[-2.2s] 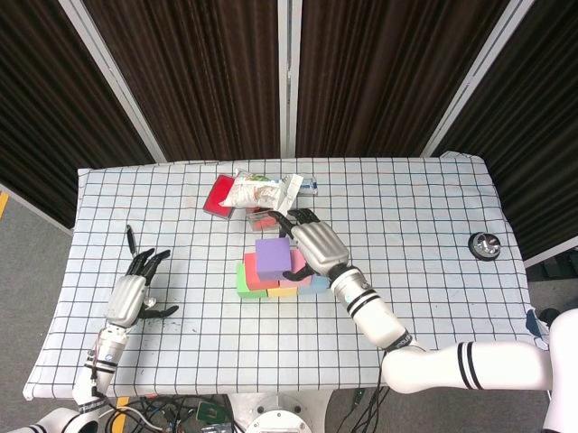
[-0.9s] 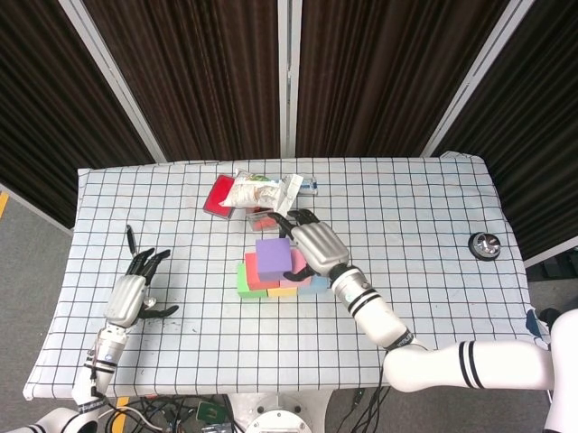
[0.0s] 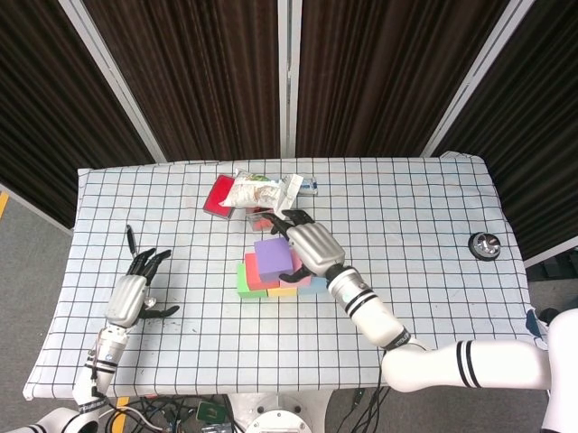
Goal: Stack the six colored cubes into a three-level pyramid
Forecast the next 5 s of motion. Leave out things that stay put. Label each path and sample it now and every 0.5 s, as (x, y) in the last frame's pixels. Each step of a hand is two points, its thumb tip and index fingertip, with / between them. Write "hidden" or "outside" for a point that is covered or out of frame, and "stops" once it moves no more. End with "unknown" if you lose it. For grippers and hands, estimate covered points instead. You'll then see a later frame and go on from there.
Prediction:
right robot hand: (280, 276)/(262, 215) (275, 271)/(261, 209) (277, 272)/(264, 209) (276, 274)/(264, 212) (276, 274)/(263, 212) (274, 274)/(262, 213) (274, 274)/(262, 212) (275, 274)/(262, 213) (276, 273)/(262, 214) (278, 277)/(263, 213) (298, 274)/(289, 201)

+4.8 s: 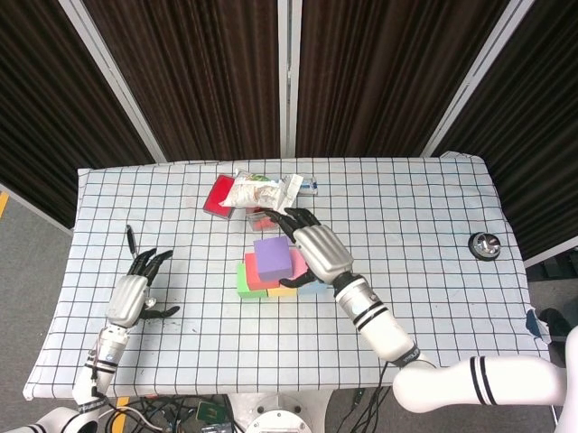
left robot hand: (179, 308)/(172, 252) (201, 302)/(194, 246) (226, 294)/(219, 241) (235, 292)/(228, 238) (240, 292)/(233, 238) (225, 292)/(216, 237) (179, 290)/(163, 234) (151, 295)/(130, 241) (147, 297)/(125, 242) stops
right robot hand: (280, 281)/(265, 211) (325, 263)/(325, 185) (344, 262)/(350, 183) (349, 261)/(355, 184) (349, 261)/(356, 183) (342, 266)/(341, 190) (322, 274)/(300, 206) (299, 275)/(262, 215) (289, 275)/(252, 218) (282, 272)/(247, 214) (280, 273)/(252, 211)

